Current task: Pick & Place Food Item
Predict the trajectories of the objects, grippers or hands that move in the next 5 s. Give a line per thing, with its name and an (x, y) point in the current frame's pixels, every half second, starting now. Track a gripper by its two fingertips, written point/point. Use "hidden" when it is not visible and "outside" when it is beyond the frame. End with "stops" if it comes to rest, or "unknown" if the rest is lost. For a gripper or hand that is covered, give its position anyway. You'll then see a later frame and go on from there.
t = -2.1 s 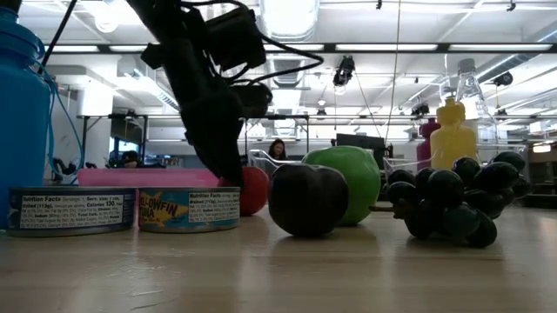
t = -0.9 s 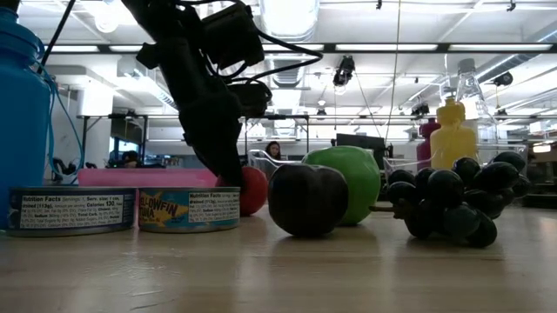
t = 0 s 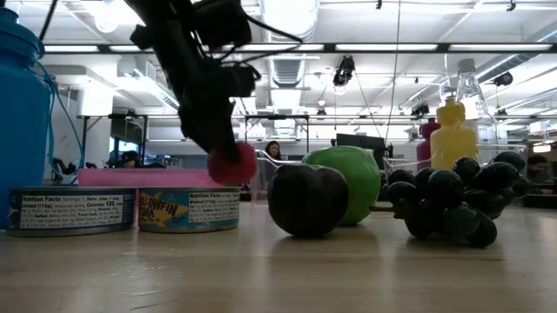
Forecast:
red apple: (232, 164) (214, 112) (200, 134) (186, 156) hidden hidden hidden hidden hidden hidden hidden
robot's left gripper: (228, 165)/(233, 161) (206, 117)/(220, 108) (181, 136)/(199, 132) (175, 156)/(194, 155) (170, 165)/(194, 163) (165, 165)/(198, 163) (181, 131)/(208, 121) (206, 93)/(218, 83) (235, 36)/(238, 27) (271, 42)/(273, 33) (281, 44)/(284, 35)

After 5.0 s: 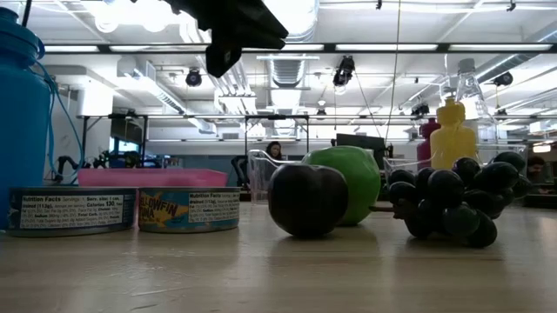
green apple: (339, 185) (339, 185) (339, 185) (339, 185) (339, 185) (313, 185) (268, 185) (240, 186) stops
robot's left gripper: (281, 44)/(284, 35) (278, 47)/(280, 38) (262, 27)/(264, 18) (247, 15)/(248, 6) (215, 1)/outside (208, 2)/outside (208, 4)/outside (205, 7)/outside (201, 24)/(201, 17) (217, 61)/(215, 52) (240, 111)/(238, 106)
robot's right gripper: outside (415, 41)/(414, 42) (427, 90)/(427, 90) (418, 93)/(418, 94) (404, 149)/(403, 149) (353, 158)/(352, 158) (305, 171)/(305, 171) (273, 164)/(273, 164) (303, 72)/(303, 73) outside outside

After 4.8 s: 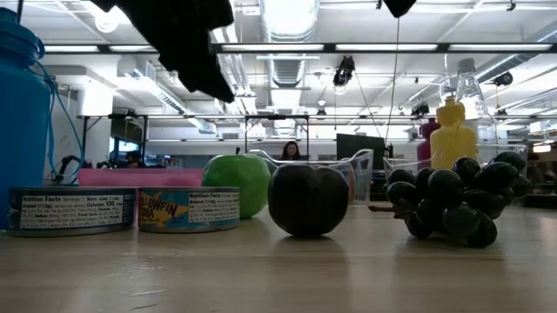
green apple: (237, 186) (237, 186) (237, 186) (236, 186) (236, 186) (237, 186) (238, 186) (239, 186) (245, 168) (235, 127) (192, 117)
robot's left gripper: (231, 101)/(229, 96) (250, 131)/(246, 127) (238, 149)/(233, 148) (238, 153)/(235, 152) (237, 153)/(237, 153) (244, 152)/(244, 152) (246, 154)/(243, 153) (246, 153)/(246, 153) (248, 146)/(248, 146) (244, 90)/(244, 90) (189, 102)/(189, 102)

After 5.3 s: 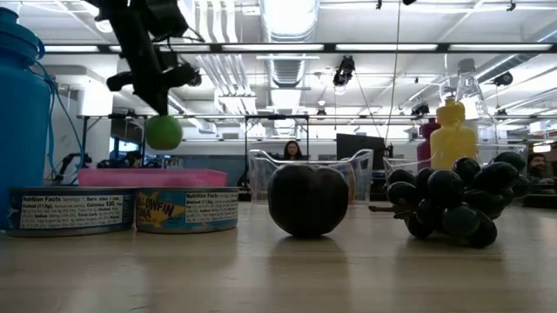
green apple: (164, 133) (155, 150) (146, 168) (144, 171) hidden hidden hidden hidden hidden hidden hidden
robot's left gripper: (165, 116)/(165, 116) (146, 139)/(146, 139) (143, 153)/(143, 153) (140, 153)/(147, 153) (158, 137)/(169, 134) (199, 76)/(205, 71) (208, 22)/(213, 14) (207, 15)/(212, 8) (207, 3)/outside stops
robot's right gripper: outside outside outside outside outside outside outside (400, 7)/(399, 8) (395, 31)/(395, 32) (397, 42)/(397, 42) (400, 50)/(400, 50)

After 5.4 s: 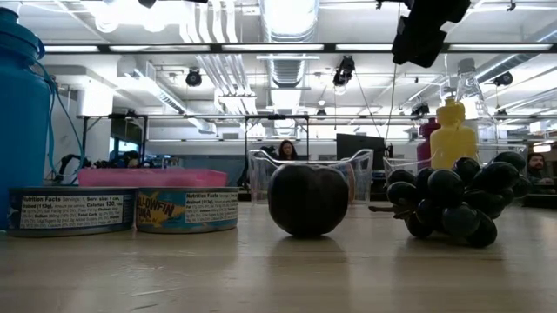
robot's right gripper: (400, 52)/(397, 61) (421, 67)/(410, 86) (439, 130)/(419, 140) (444, 144)/(423, 152) (439, 162)/(420, 166) (439, 162)/(420, 167) (438, 162)/(419, 167) (433, 161)/(415, 166) (438, 160)/(413, 167) (448, 180)/(420, 186) (449, 197)/(420, 201)

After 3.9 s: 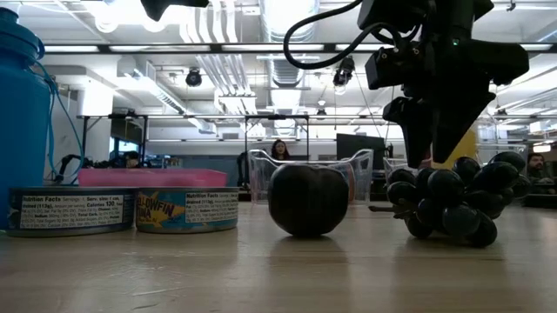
dark plum: hidden hidden hidden hidden hidden (392, 141) (357, 99) (312, 46) (296, 29) stops
robot's left gripper: (207, 4)/outside (207, 4)/outside (207, 4)/outside (207, 4)/outside (207, 4)/outside (207, 4)/outside (208, 8)/outside (218, 14)/outside (221, 12)/outside (219, 15)/outside (218, 18)/outside
robot's right gripper: (436, 161)/(413, 166) (446, 175)/(418, 182) (449, 198)/(422, 202) (441, 196)/(416, 200) (435, 197)/(418, 199) (406, 172)/(395, 174) (346, 92)/(345, 100) (303, 40)/(308, 43) (285, 24)/(292, 27) stops

